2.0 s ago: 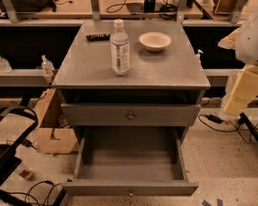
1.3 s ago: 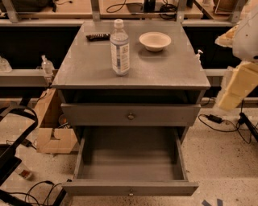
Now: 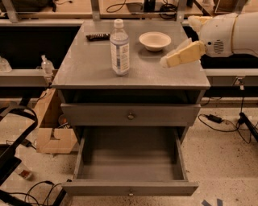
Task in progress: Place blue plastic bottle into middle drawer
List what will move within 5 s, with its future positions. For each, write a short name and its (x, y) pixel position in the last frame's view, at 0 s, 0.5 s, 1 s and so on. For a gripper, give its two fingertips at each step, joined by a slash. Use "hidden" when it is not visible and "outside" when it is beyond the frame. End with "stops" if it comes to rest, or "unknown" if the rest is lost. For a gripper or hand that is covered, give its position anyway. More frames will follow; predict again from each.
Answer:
clear plastic bottle with blue label: (120, 49) (120, 49) (121, 49) (120, 49) (121, 49) (120, 49) (114, 51) (113, 50) (112, 50) (116, 61) (119, 73)
robot gripper: (162, 63)/(189, 19) (155, 56)/(183, 18) (148, 50)/(177, 17) (133, 46)/(160, 19) (117, 54)/(142, 27) (105, 58)/(127, 34) (99, 54)/(111, 40) (101, 51)/(107, 41) (101, 49)/(106, 41) (104, 63)/(109, 51) (106, 76)/(112, 62)

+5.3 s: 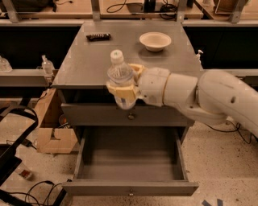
clear plastic bottle with blue label: (122, 80) (121, 90) (119, 99) (115, 113) (111, 127) (108, 139) (104, 148) (104, 151) (104, 154) (104, 156) (104, 156)
robot gripper: (108, 85)/(114, 69) (107, 94)/(113, 79) (106, 103)/(112, 88) (104, 118)/(109, 103) (102, 132)/(106, 117) (100, 144)/(103, 131) (96, 153)/(100, 140) (96, 156)/(100, 143) (96, 159)/(100, 146) (96, 161)/(100, 148) (96, 161)/(100, 148)

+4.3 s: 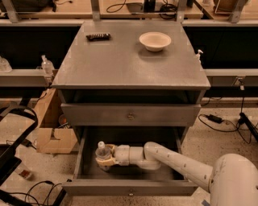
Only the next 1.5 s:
robot gripper: (96, 161)/(100, 148) (96, 161)/(100, 148) (96, 161)/(100, 148) (97, 171)/(105, 141)

